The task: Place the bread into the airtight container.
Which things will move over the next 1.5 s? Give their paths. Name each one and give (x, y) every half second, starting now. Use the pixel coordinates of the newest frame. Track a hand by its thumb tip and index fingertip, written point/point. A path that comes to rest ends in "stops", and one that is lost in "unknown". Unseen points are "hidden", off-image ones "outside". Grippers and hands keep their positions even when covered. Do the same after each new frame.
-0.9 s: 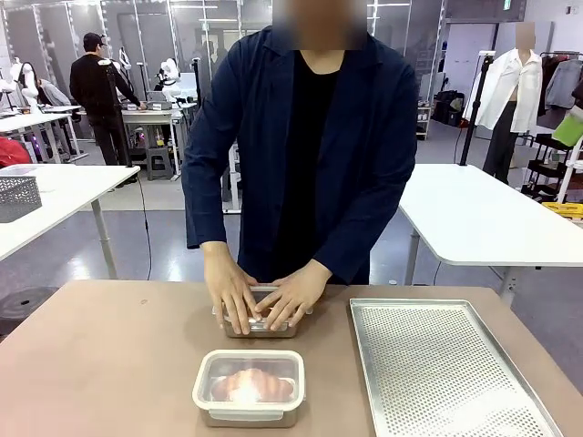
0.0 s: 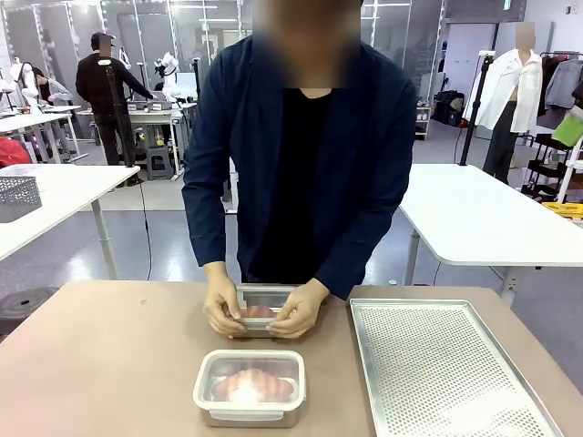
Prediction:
hand on the left: (239, 318)/(246, 330) (230, 296)/(231, 305) (221, 274)/(215, 280) (212, 276)/(205, 284)
hand on the right: (278, 319)/(268, 328) (301, 285)/(296, 292) (325, 252)/(325, 257) (327, 267)/(332, 271)

